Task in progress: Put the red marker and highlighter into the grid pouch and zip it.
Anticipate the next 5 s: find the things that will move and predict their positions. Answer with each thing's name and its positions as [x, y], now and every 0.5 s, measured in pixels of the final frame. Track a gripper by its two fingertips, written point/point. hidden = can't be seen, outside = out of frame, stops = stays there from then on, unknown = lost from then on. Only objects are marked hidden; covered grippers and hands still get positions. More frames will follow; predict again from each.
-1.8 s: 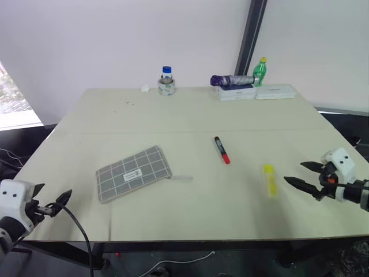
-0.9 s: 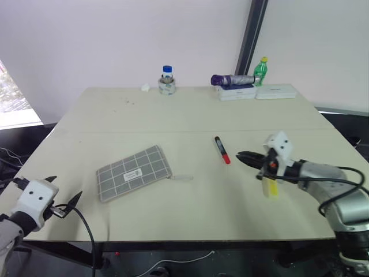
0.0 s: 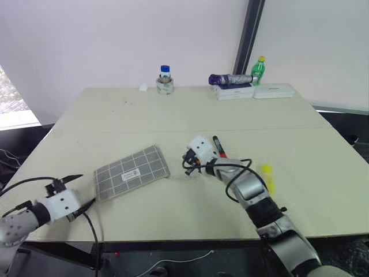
gray grid pouch: [132, 174] [133, 172] [135, 171] [136, 170] [152, 159] [169, 151] [176, 151] [181, 152] [186, 153] [185, 148] [180, 143]
left gripper: [83, 175]/[96, 198] [102, 171]/[106, 200] [118, 169]/[123, 194] [128, 181]/[131, 192] [139, 169]/[142, 172] [151, 157]/[155, 159] [158, 157]/[163, 159] [164, 157]/[168, 160] [170, 156]/[174, 160] [170, 153]/[174, 156] [165, 150]/[169, 152]
right gripper: [182, 157]/[184, 155] [172, 164]/[174, 162] [172, 164]/[174, 162] [172, 164]/[174, 162] [189, 143]/[195, 137] [197, 141]/[209, 129] [191, 152]/[203, 140] [182, 160]/[190, 152] [173, 168]/[176, 164] [180, 167]/[188, 155] [202, 159]/[211, 147]

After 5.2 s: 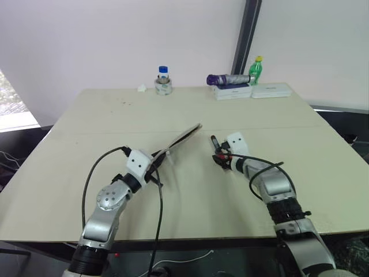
gray grid pouch: [177, 143] [179, 142] [190, 148] [193, 151] [196, 160] [199, 174] [203, 164] [208, 155] [210, 154] [210, 155] [212, 158]
red marker: [218, 149] [232, 145] [233, 149] [231, 151] [224, 162] [209, 179] [211, 168] [212, 156] [213, 155] [215, 156] [219, 159]
yellow highlighter: hidden [271, 181] [269, 179] [269, 179] [269, 179] [269, 179] [269, 179] [269, 179] [270, 172] [251, 163] [241, 166]
left gripper: [163, 149]/[167, 152] [164, 149]/[168, 151] [174, 155]/[178, 158] [177, 157]/[181, 160] [182, 167]/[185, 171] [190, 185]/[192, 189] [191, 173]/[194, 177] [192, 162]/[195, 165] [192, 161]/[196, 164] [193, 161]/[196, 163] [195, 165]/[198, 168]
right gripper: [212, 156]/[221, 147] [234, 150]/[238, 147] [238, 153]/[241, 149] [235, 154]/[238, 150] [230, 165]/[233, 160] [211, 182]/[213, 178] [233, 186]/[240, 171] [254, 184]/[267, 170] [268, 177]/[274, 169] [254, 171]/[260, 163] [244, 174]/[251, 165]

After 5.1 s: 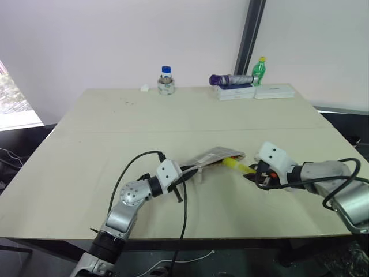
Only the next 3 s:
gray grid pouch: [213, 159] [214, 168] [215, 165] [220, 150] [220, 149] [215, 152] [205, 160]
red marker: [220, 160] [221, 171] [221, 166] [224, 148] hidden hidden hidden
yellow highlighter: [239, 167] [234, 178] [221, 179] hidden hidden hidden hidden
left gripper: [195, 166]/[198, 169] [204, 182]/[206, 186] [202, 177]/[205, 181] [199, 153]/[206, 156] [201, 150]/[208, 152] [196, 151]/[203, 153] [185, 153]/[191, 156]
right gripper: [243, 175]/[250, 166] [233, 184]/[239, 174] [229, 186]/[235, 161] [226, 168]/[236, 146] [209, 162]/[220, 151] [226, 149]/[229, 147] [253, 141]/[255, 139]

